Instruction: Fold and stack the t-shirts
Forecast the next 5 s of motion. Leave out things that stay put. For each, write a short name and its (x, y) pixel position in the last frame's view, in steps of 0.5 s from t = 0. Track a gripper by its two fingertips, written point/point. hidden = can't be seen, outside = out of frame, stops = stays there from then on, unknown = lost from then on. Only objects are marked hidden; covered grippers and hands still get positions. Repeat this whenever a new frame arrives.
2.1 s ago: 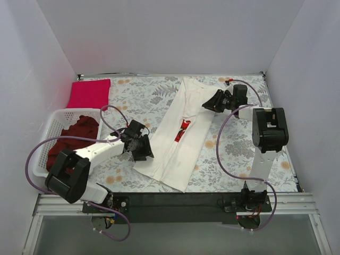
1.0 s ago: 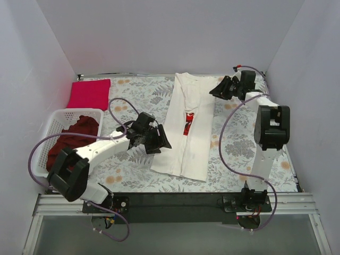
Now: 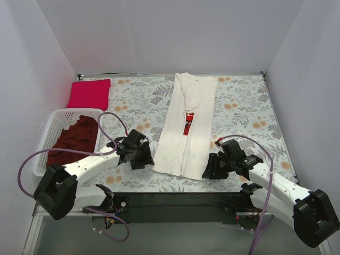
white t-shirt with red print: (188, 128) (188, 128) (188, 128) (186, 135) (186, 135) (186, 124) (186, 119) stops
robot's left gripper: (144, 167)/(154, 164) (147, 169)/(154, 167) (150, 170)/(156, 168) (155, 180)/(157, 180) (162, 168)/(163, 168) (164, 131)/(165, 131) (163, 123)/(164, 122) (162, 125)/(163, 125) (164, 122)/(165, 122) (158, 128)/(168, 124) (172, 136)/(174, 135)
robot's right gripper: (203, 176)/(209, 177) (202, 177)/(206, 178) (204, 178)/(205, 178) (208, 185)/(208, 185) (210, 169)/(210, 169) (213, 136)/(213, 136) (214, 127)/(214, 127) (210, 127)/(210, 127) (212, 124)/(212, 124) (210, 122)/(213, 123) (199, 128)/(199, 128)

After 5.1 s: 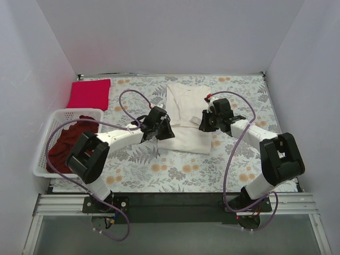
robot's left gripper: (172, 136)/(174, 135) (170, 144)/(172, 143) (168, 146)/(171, 146) (168, 147)/(170, 147) (165, 152)/(167, 151) (165, 128)/(167, 127) (164, 118)/(165, 117) (163, 122)/(167, 121) (160, 146)/(162, 145) (154, 148)/(157, 147) (155, 147)/(158, 145)
robot's right gripper: (199, 128)/(199, 128) (198, 122)/(198, 122) (182, 120)/(182, 120) (171, 132)/(171, 132) (186, 101)/(186, 101) (191, 121)/(191, 121) (198, 125)/(198, 125) (194, 127)/(195, 127) (195, 154)/(195, 154) (190, 151)/(190, 151) (176, 156)/(176, 156)

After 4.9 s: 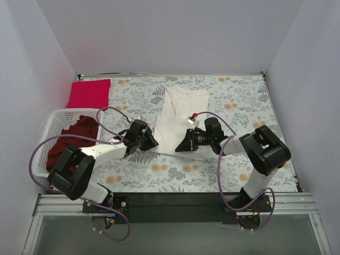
white t-shirt with red print: (183, 123) (178, 126) (177, 126) (177, 126) (177, 126) (177, 126) (177, 126) (177, 126) (177, 126) (177, 126) (177, 155)
robot's left gripper: (155, 145)/(158, 144) (155, 155)/(158, 154) (142, 159)/(154, 154) (142, 159)/(154, 155) (142, 160)/(154, 156) (142, 162)/(155, 159) (144, 162)/(156, 159) (148, 162)/(157, 160) (151, 161)/(157, 159) (155, 159)/(157, 159) (150, 195)/(152, 195)
robot's right gripper: (175, 150)/(175, 150) (179, 160)/(179, 160) (196, 149)/(201, 148) (206, 158)/(212, 157) (203, 159)/(209, 158) (205, 160)/(208, 159) (205, 160)/(205, 160) (205, 160)/(205, 160) (203, 159)/(203, 159) (201, 159)/(201, 159) (206, 197)/(206, 197)

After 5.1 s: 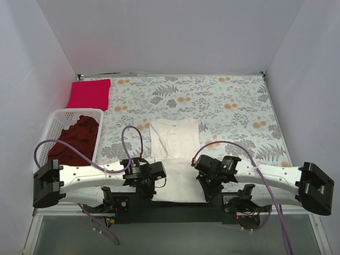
white t-shirt with red print: (177, 161) (175, 151) (175, 144) (177, 141) (177, 139) (176, 137) (175, 136) stops
robot's left gripper: (150, 197)/(151, 197) (151, 166)/(152, 166) (149, 142)/(151, 141) (152, 128)/(153, 128) (154, 124)/(155, 123) (154, 121)/(155, 120) (151, 122)/(152, 122) (147, 130)/(148, 129) (143, 126)/(149, 122) (153, 122)/(156, 120) (156, 122)/(157, 121)
robot's right gripper: (207, 199)/(207, 199) (204, 170)/(204, 170) (203, 149)/(203, 149) (208, 134)/(208, 134) (205, 125)/(205, 125) (203, 124)/(203, 124) (201, 122)/(201, 122) (196, 121)/(196, 121) (193, 118)/(198, 117) (186, 117)/(189, 117) (183, 118)/(186, 119)

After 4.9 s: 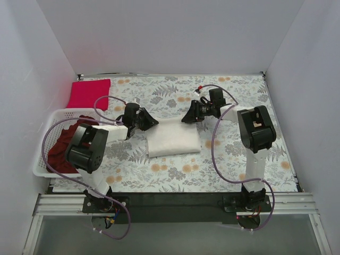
robot's left gripper: (157, 123)/(158, 122) (155, 120)/(157, 119) (157, 117)/(160, 115) (153, 141)/(154, 140) (168, 140)/(169, 139) (166, 149)/(167, 149) (161, 146)/(162, 145) (154, 146)/(154, 146) (154, 118)/(155, 117) (149, 122)/(150, 121) (129, 105)/(139, 99)
robot's right gripper: (182, 120)/(184, 121) (187, 113)/(189, 114) (189, 117)/(191, 118) (192, 131)/(194, 133) (172, 137)/(174, 138) (172, 147)/(174, 149) (181, 141)/(183, 142) (192, 145)/(193, 146) (187, 112)/(188, 114) (190, 116)/(192, 119) (191, 114)/(197, 114)

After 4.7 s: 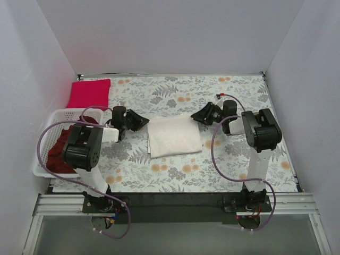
white t-shirt with red print: (174, 136) (174, 136) (174, 136) (174, 136) (174, 136) (175, 135) (176, 134) (176, 134) (170, 128) (160, 120) (136, 104)
robot's left gripper: (148, 121)/(149, 120) (121, 110)/(134, 103) (113, 135)/(129, 126) (109, 137)/(125, 127) (111, 139)/(127, 129) (126, 140)/(139, 129) (146, 146)/(156, 134) (153, 143)/(158, 134) (154, 137)/(155, 136) (138, 113)/(139, 113) (115, 95)/(116, 95)
robot's right gripper: (191, 115)/(193, 118) (181, 123)/(188, 121) (154, 159)/(160, 150) (149, 160)/(153, 154) (153, 155)/(153, 155) (157, 144)/(157, 144) (157, 146)/(157, 146) (156, 148)/(156, 148) (154, 151)/(158, 148) (179, 151)/(193, 142) (194, 156)/(208, 149)

